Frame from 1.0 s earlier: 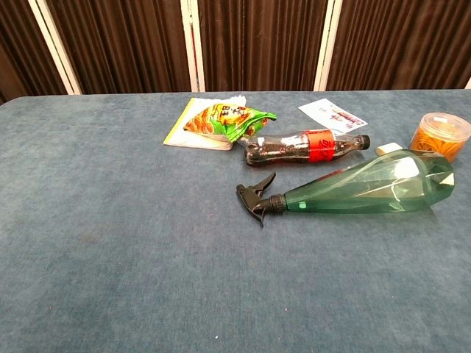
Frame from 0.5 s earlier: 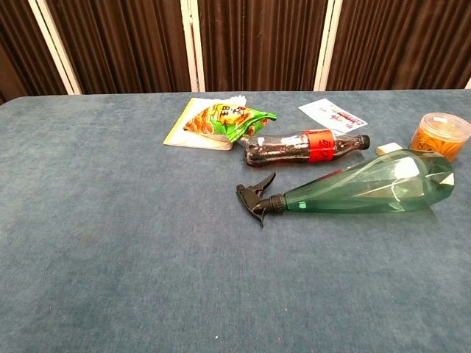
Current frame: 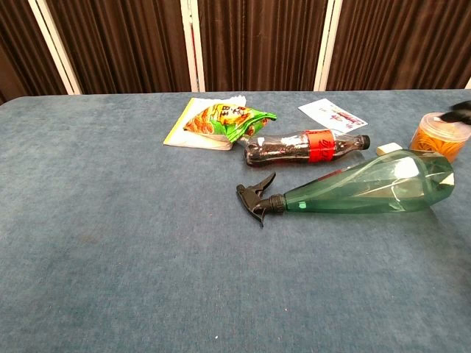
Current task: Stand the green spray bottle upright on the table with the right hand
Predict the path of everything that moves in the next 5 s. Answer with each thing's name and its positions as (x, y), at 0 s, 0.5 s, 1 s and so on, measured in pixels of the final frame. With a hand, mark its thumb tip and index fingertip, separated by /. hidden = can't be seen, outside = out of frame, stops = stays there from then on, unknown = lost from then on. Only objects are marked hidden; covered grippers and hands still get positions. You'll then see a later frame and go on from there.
green spray bottle: (361, 188) (361, 188) (361, 188) (367, 190) (384, 179) (390, 144) (412, 85) (446, 99) (446, 121) (426, 148) (418, 155)
right robot hand: (470, 199)/(439, 118) (392, 224)/(356, 146) (354, 238)/(319, 165) (347, 222)/(319, 176) (363, 204)/(335, 167) (370, 166)/(347, 121) (389, 100)/(403, 35) outside outside (442, 138)/(421, 94) (413, 168)/(396, 118)

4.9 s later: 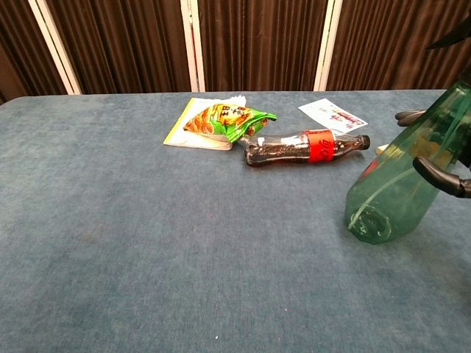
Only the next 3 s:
green spray bottle: (418, 154) (419, 156) (428, 167) (422, 161) (403, 142) stops
right robot hand: (415, 160)/(396, 116) (407, 198)/(395, 127) (406, 203)/(392, 123) (401, 184)/(387, 106) (397, 160)/(383, 86) (444, 171)/(434, 83) outside

